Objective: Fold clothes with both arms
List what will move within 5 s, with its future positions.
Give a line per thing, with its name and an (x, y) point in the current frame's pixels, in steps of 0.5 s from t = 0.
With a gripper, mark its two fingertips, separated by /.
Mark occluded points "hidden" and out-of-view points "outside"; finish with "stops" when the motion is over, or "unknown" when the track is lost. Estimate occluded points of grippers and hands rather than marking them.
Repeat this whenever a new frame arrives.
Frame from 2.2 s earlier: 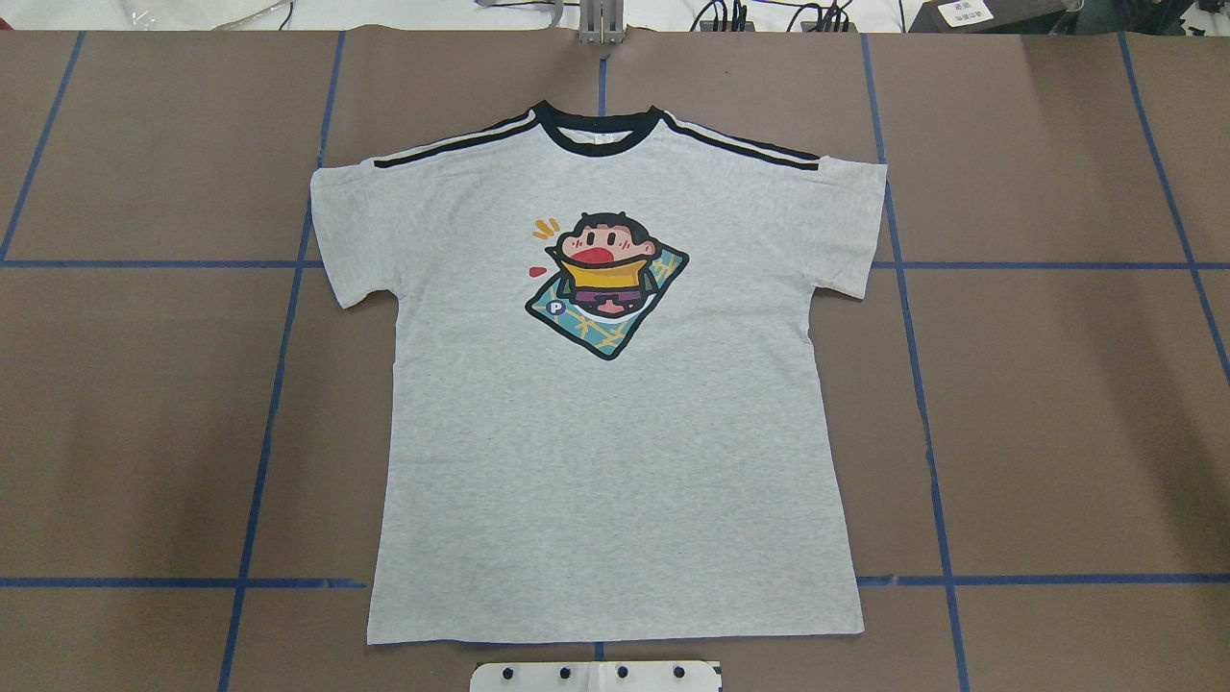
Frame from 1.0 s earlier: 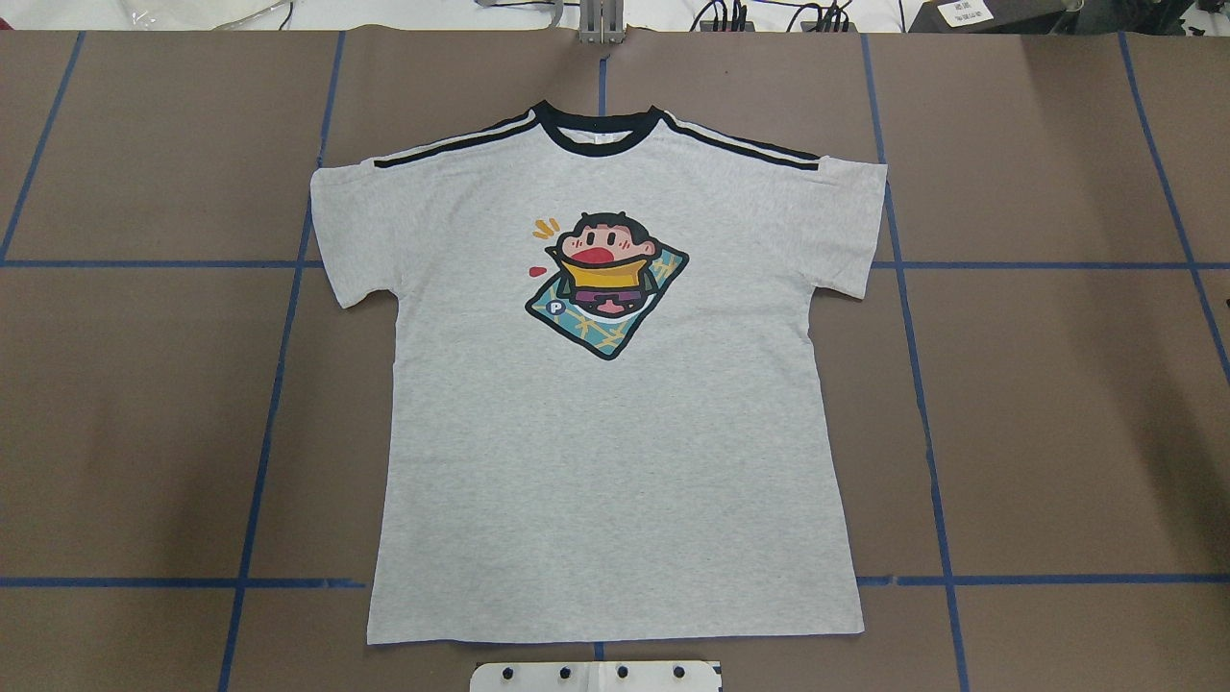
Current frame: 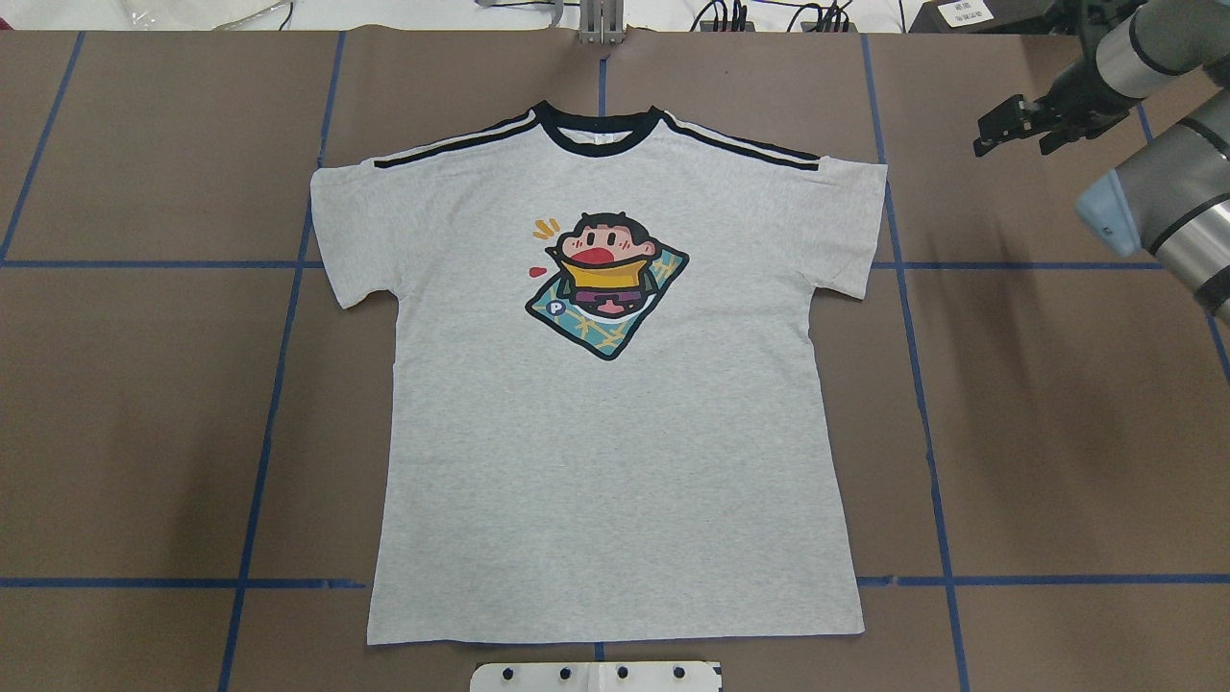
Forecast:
robot's right gripper: (976, 152)/(1037, 150) (908, 143)/(966, 148) (878, 152)/(936, 156) (858, 162)/(911, 166) (851, 165)/(897, 168) (860, 165)/(861, 165) (785, 168)/(785, 168) (709, 164)/(709, 164) (714, 155)/(714, 155) (719, 149)/(720, 149) (691, 129)/(733, 143)

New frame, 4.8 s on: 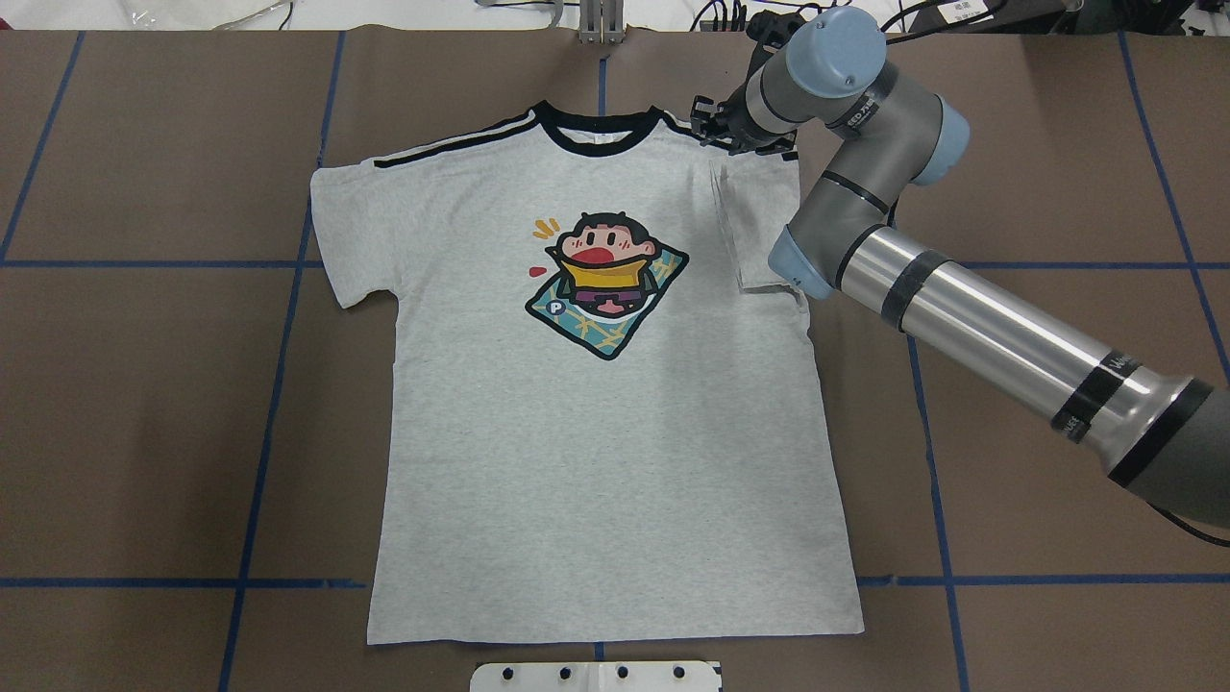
robot's left gripper: outside outside/(44, 178) (193, 177)/(252, 170) (279, 168)/(329, 158) (302, 167)/(328, 162) (313, 178)/(336, 174) (326, 173)/(326, 173) (382, 156)/(383, 156) (480, 159)/(480, 159) (495, 158)/(497, 158) (483, 166)/(513, 155)
robot's right gripper: (703, 139)/(729, 148) (713, 130)/(774, 154) (867, 175)/(927, 206) (946, 219)/(999, 248) (953, 224)/(1005, 252) (951, 221)/(1003, 249) (949, 217)/(1001, 246) (948, 214)/(1000, 243) (948, 211)/(1000, 240) (939, 200)/(992, 229) (886, 169)/(943, 204)

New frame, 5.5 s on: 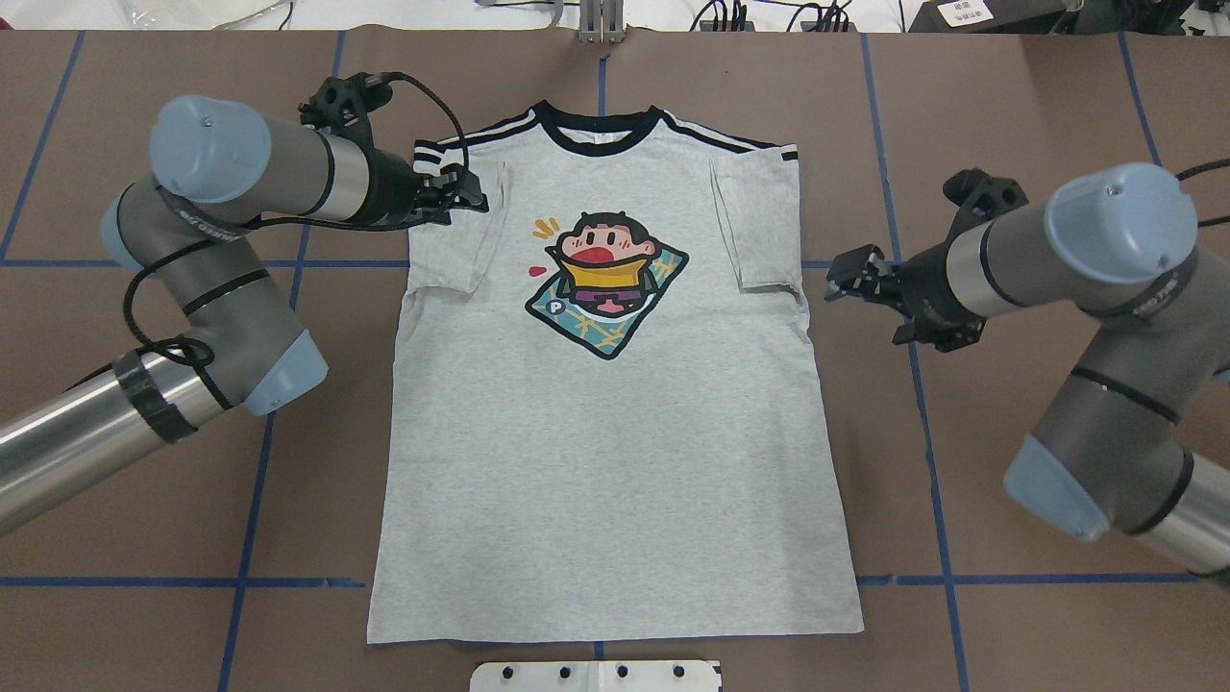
robot's left gripper: (452, 217)/(487, 205) (421, 242)/(457, 230) (416, 236)/(454, 224) (417, 233)/(456, 220) (417, 233)/(455, 220) (416, 234)/(454, 221) (400, 302)/(438, 285) (410, 483)/(457, 458) (366, 629)/(416, 598) (351, 668)/(396, 640) (371, 649)/(381, 642)
robot's right gripper: (828, 296)/(891, 335) (796, 448)/(854, 501) (819, 527)/(870, 585) (827, 582)/(876, 637) (833, 606)/(875, 653) (849, 634)/(853, 639) (849, 647)/(849, 647) stops

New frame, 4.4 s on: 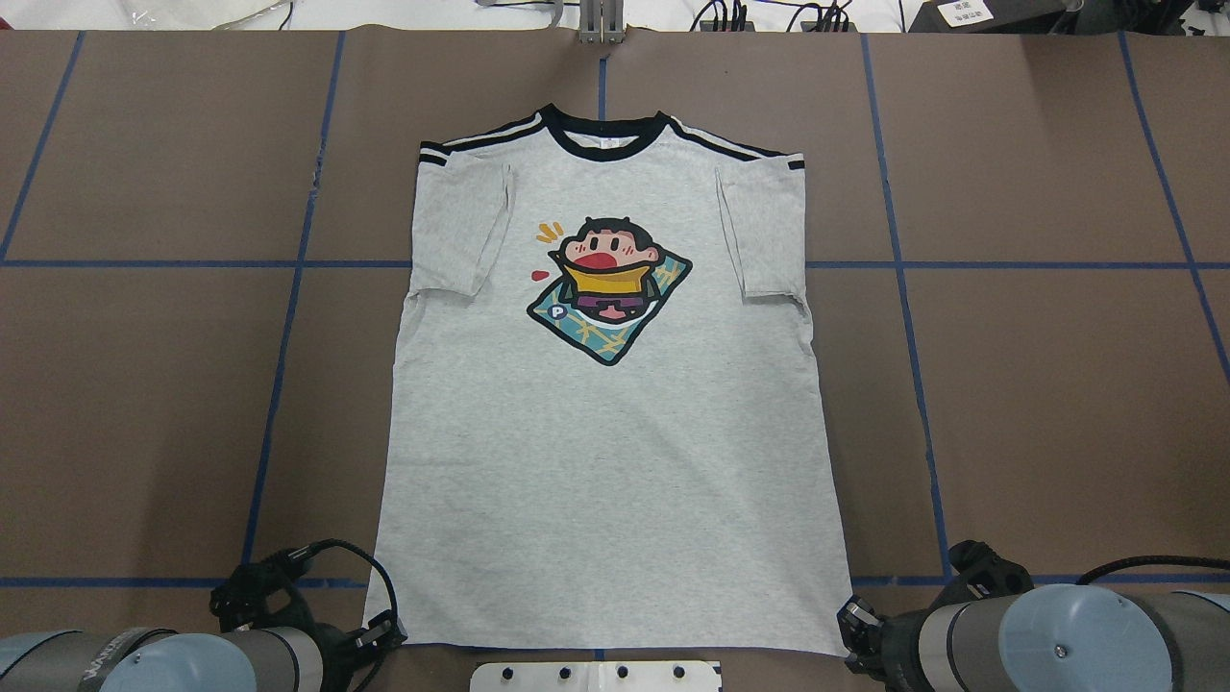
grey printed t-shirt: (609, 398) (609, 398) (609, 398) (609, 400) (614, 392) (617, 327) (612, 280) (609, 267) stops
robot's left gripper: (351, 666)/(398, 636) (367, 655)/(385, 643) (377, 632)/(378, 632) (372, 650)/(373, 649) (359, 585)/(360, 584) (396, 377)/(396, 377) (393, 227)/(393, 226) (400, 181)/(401, 180) (407, 167)/(407, 166) (399, 163)/(404, 161) (379, 147)/(395, 142)
robot's right gripper: (854, 661)/(854, 661) (853, 656)/(853, 656) (853, 647)/(853, 647) (864, 645)/(864, 645) (894, 568)/(894, 568) (877, 409)/(877, 409) (841, 264)/(841, 264) (807, 179)/(807, 179) (792, 150)/(792, 150) (792, 151)/(796, 155) (779, 153)/(808, 179)

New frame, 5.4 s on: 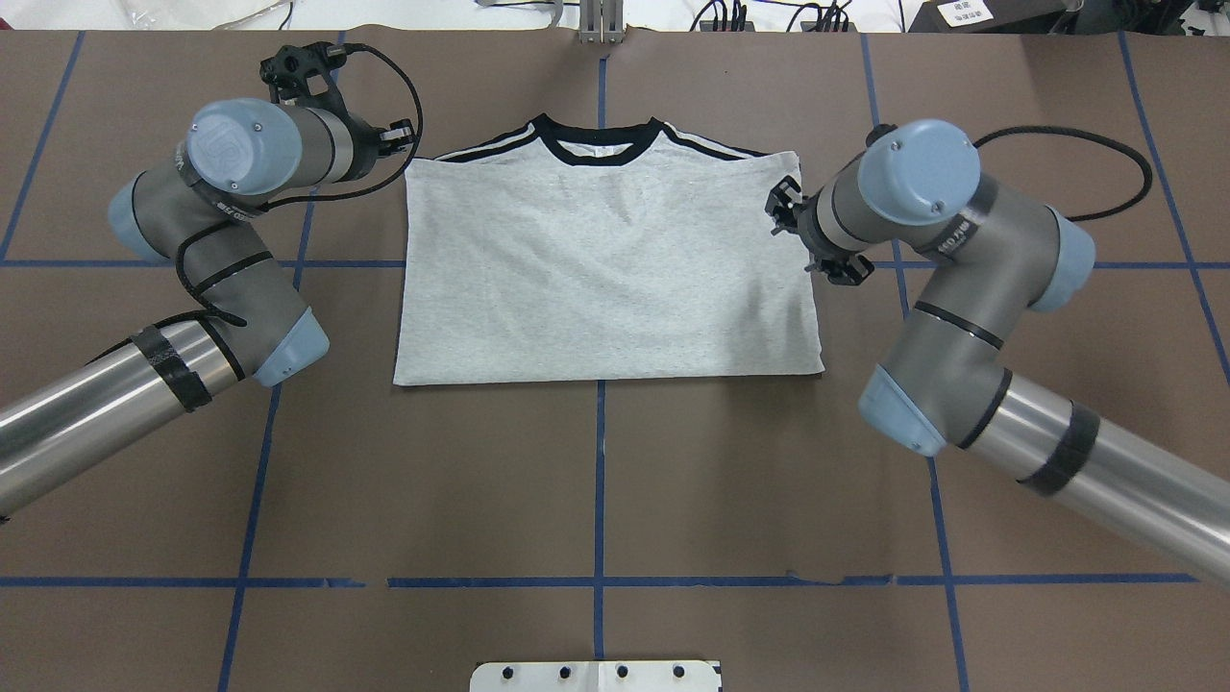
grey printed t-shirt: (607, 261) (607, 261) (607, 261) (607, 261) (607, 261) (632, 295) (661, 334) (723, 496) stops
robot's left gripper: (385, 150)/(402, 145) (386, 148)/(403, 143) (388, 146)/(405, 141) (388, 145)/(405, 140) (389, 145)/(406, 140) (393, 141)/(410, 135) (422, 168)/(439, 161) (474, 276)/(492, 265) (482, 385)/(509, 368) (465, 450)/(498, 430) (454, 480)/(486, 461)
robot's right gripper: (780, 235)/(811, 268) (785, 308)/(821, 354) (788, 329)/(823, 373) (792, 339)/(822, 376) (801, 355)/(805, 360) (814, 362)/(815, 364) (839, 488)/(841, 490) outside (825, 597)/(895, 657) (807, 436)/(869, 505) (802, 404)/(860, 473)

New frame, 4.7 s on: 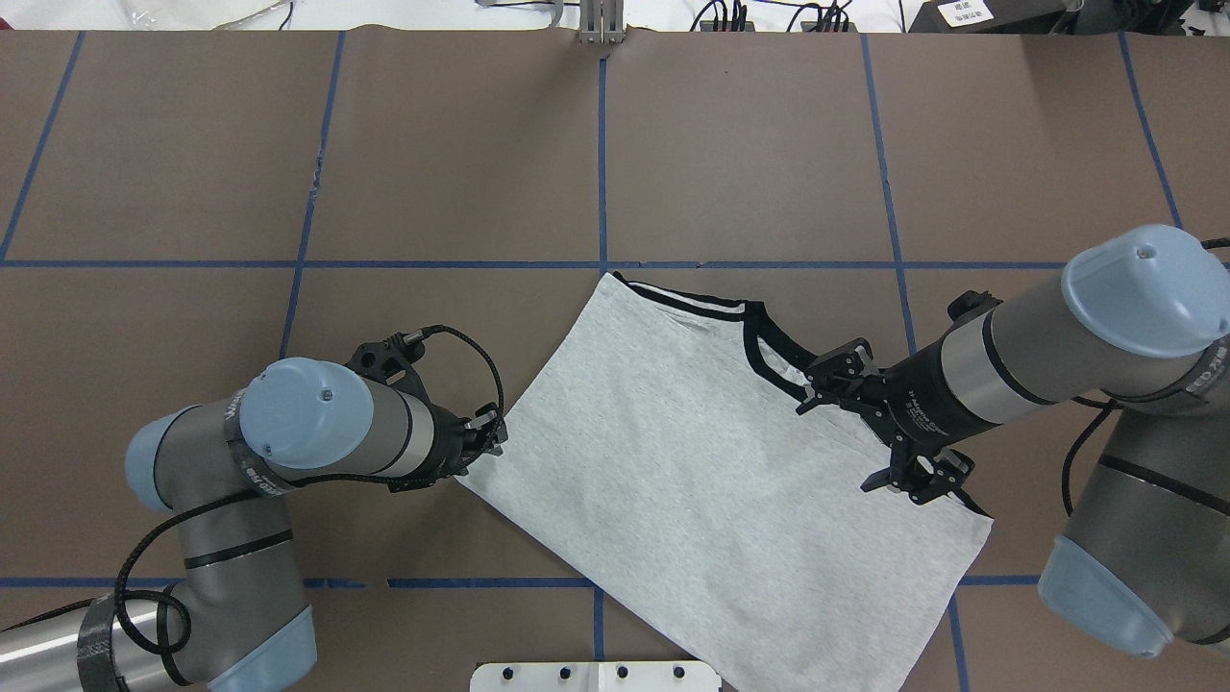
grey printed t-shirt: (723, 496) (723, 496) (723, 496) (709, 483) (652, 428) (597, 365) (575, 336) stops
robot's left gripper: (465, 465)/(497, 445) (448, 486)/(480, 466) (453, 487)/(475, 474) (467, 467)/(467, 466) (426, 334)/(427, 334) (436, 162)/(436, 162) (455, 111)/(457, 110) (428, 132)/(457, 120) (420, 148)/(449, 135) stops
robot's right gripper: (803, 414)/(863, 483) (801, 400)/(859, 469) (806, 355)/(858, 421) (810, 348)/(860, 414) (810, 348)/(861, 412) (773, 391)/(828, 447) (733, 469)/(792, 520) (694, 500)/(748, 553) (672, 481)/(722, 537) (661, 456)/(708, 511) (670, 462)/(717, 517)

